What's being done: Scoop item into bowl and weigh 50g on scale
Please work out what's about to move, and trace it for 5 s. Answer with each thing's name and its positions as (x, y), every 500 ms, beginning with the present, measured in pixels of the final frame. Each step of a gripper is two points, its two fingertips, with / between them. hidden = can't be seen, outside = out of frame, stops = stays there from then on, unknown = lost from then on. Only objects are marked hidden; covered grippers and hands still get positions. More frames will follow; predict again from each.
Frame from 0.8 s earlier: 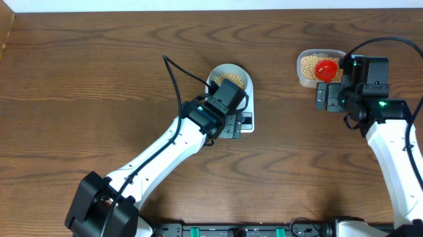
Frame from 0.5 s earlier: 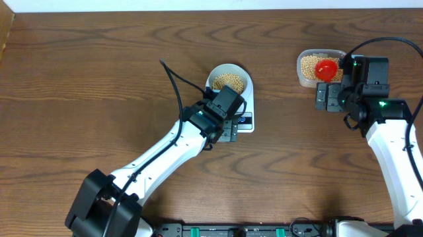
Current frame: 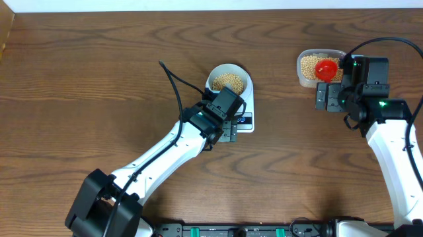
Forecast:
robot's left gripper: (199, 126)/(228, 129) (200, 124)/(230, 126) (202, 107)/(232, 115) (167, 110)/(199, 113) (132, 118)/(164, 117) (124, 132)/(154, 129) (124, 134)/(156, 133) stops

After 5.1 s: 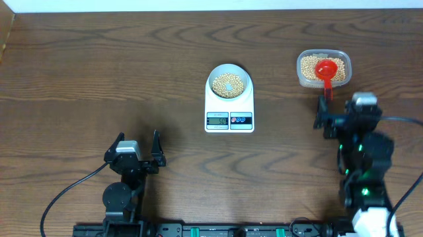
robot's right gripper: (320, 97)/(358, 96) (317, 122)/(353, 122) (317, 133)/(353, 133) stops

